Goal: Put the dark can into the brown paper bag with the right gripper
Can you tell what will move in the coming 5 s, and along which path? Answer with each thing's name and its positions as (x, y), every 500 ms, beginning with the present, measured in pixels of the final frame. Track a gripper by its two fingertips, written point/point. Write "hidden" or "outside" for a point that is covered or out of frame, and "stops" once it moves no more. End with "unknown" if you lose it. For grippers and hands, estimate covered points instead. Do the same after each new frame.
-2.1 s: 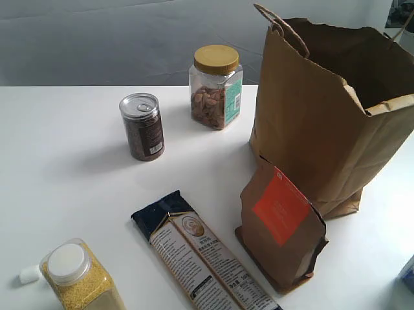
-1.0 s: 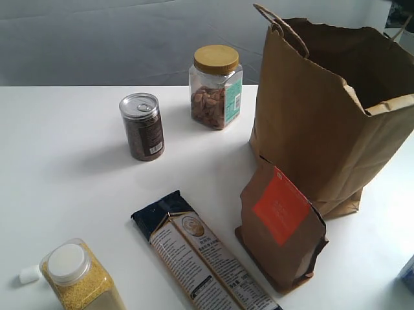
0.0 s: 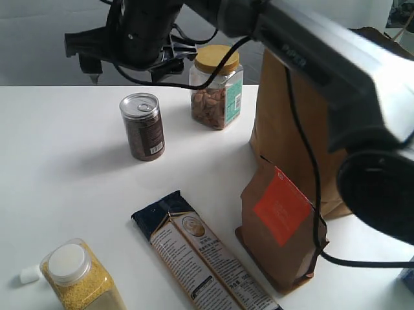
dark can with silver lid: (142, 127) (142, 127) (142, 127) (139, 110) (90, 37) hidden (379, 4) (350, 35) hidden hidden hidden
robot's right gripper: (96, 79)/(151, 79) (110, 104)/(163, 103) (111, 116)/(161, 113) (112, 97)/(154, 95) (44, 8)/outside outside outside (326, 6)/(379, 5) (303, 51)/(349, 51) (299, 45)/(355, 46) outside

